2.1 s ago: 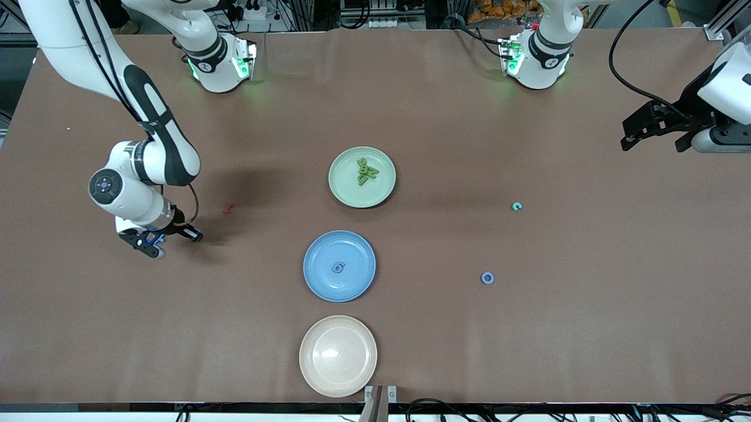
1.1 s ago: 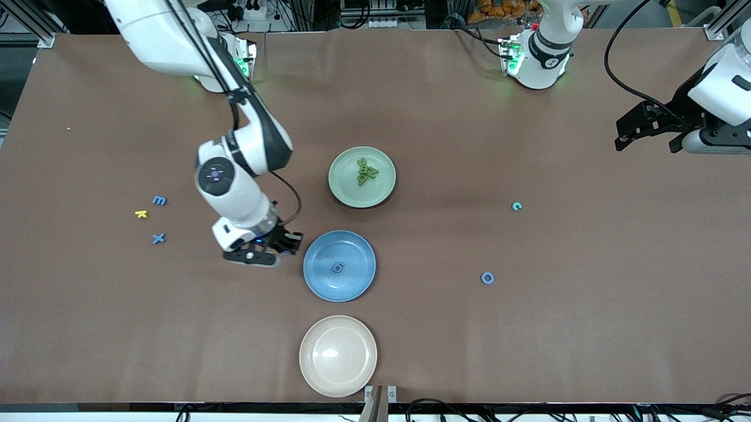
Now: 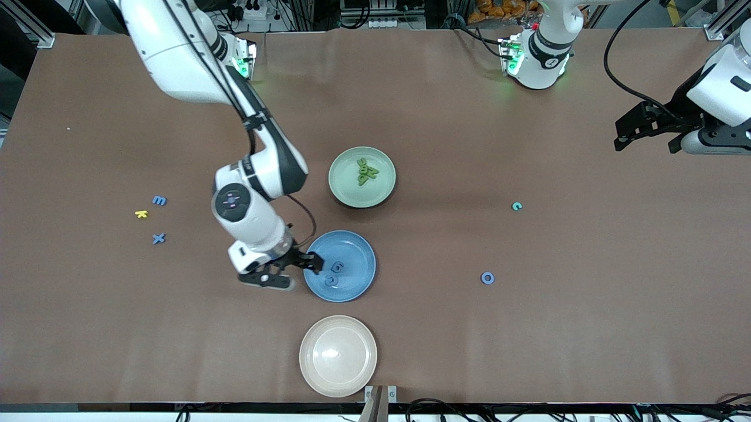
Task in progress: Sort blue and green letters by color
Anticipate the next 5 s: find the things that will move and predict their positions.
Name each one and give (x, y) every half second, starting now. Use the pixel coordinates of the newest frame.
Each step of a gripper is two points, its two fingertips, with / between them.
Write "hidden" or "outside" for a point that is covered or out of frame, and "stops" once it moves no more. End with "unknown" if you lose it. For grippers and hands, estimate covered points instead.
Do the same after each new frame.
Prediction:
blue letter X: (158, 238) hidden (158, 238) (158, 238) (158, 238) (158, 238) (157, 242) (157, 245) (193, 256) (254, 260) (319, 259)
robot's right gripper: (283, 267)/(314, 272) (195, 262)/(224, 269) (140, 245)/(168, 255) (132, 242)/(162, 245) (136, 238)/(166, 239) (144, 235)/(172, 236) (152, 239)/(162, 239) (151, 243)/(162, 244) (180, 253)/(191, 255) (249, 257)/(260, 259) (318, 260)/(329, 260)

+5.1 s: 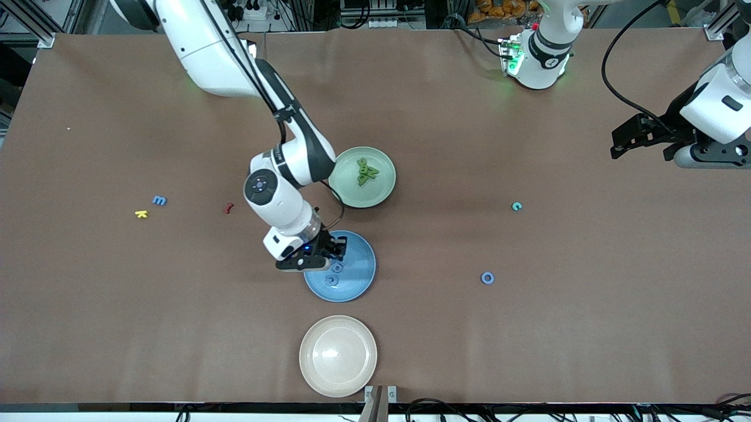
blue letter X: (337, 259) (350, 253) stops
robot's left gripper: (614, 155)/(663, 156) (614, 156)/(662, 157) (613, 156)/(661, 158) (608, 159)/(656, 160) (603, 161)/(650, 162) (596, 166)/(643, 168) (598, 167)/(644, 169) (610, 165)/(658, 166) (627, 159)/(678, 159) stops
robot's right gripper: (330, 258)/(342, 257) (329, 255)/(356, 253) (287, 255)/(316, 256) (234, 244)/(263, 248) (169, 223)/(200, 229) (134, 209)/(164, 217) (128, 199)/(156, 205) (138, 197)/(165, 204) (145, 197)/(169, 203) (149, 199)/(163, 202) (151, 199)/(162, 202)

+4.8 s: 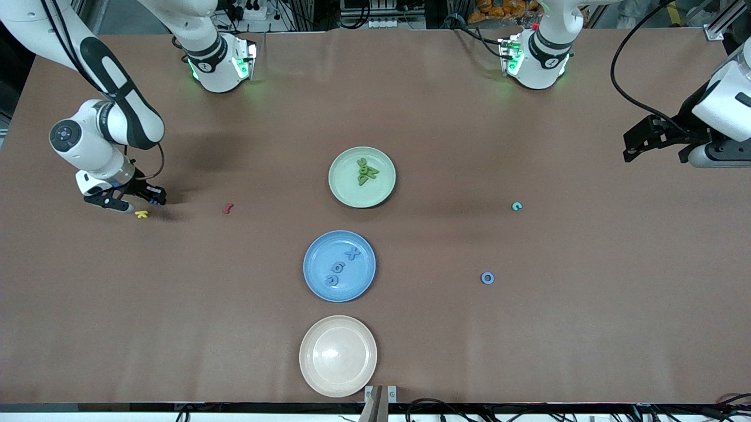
blue letter E: (156, 202) (179, 217) (202, 233) (225, 249) (285, 252) (344, 255) (351, 263) stops
robot's right gripper: (151, 199)/(162, 202) (150, 205)/(162, 207) (164, 225)/(178, 226) (217, 249)/(231, 248) (287, 266)/(301, 262) (329, 261)/(344, 254) (294, 275)/(326, 265) (215, 276)/(248, 270) (122, 266)/(157, 257) (59, 221)/(99, 214) (19, 172)/(66, 172)

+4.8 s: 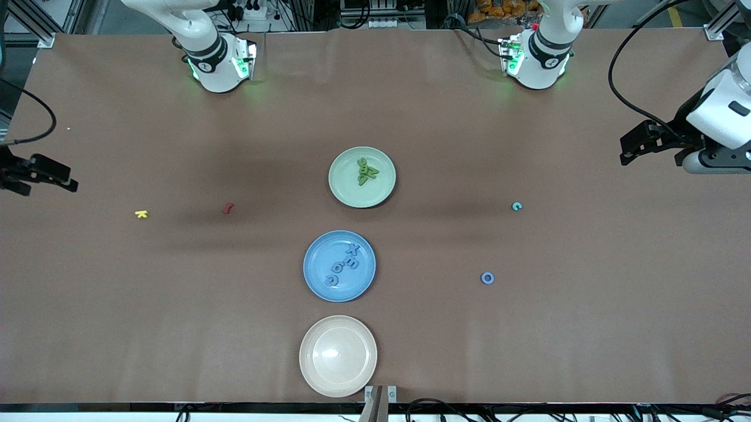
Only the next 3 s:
robot's right gripper: (31, 191)/(75, 188) outside/(49, 155) outside/(46, 151) (28, 153)/(75, 158) stops

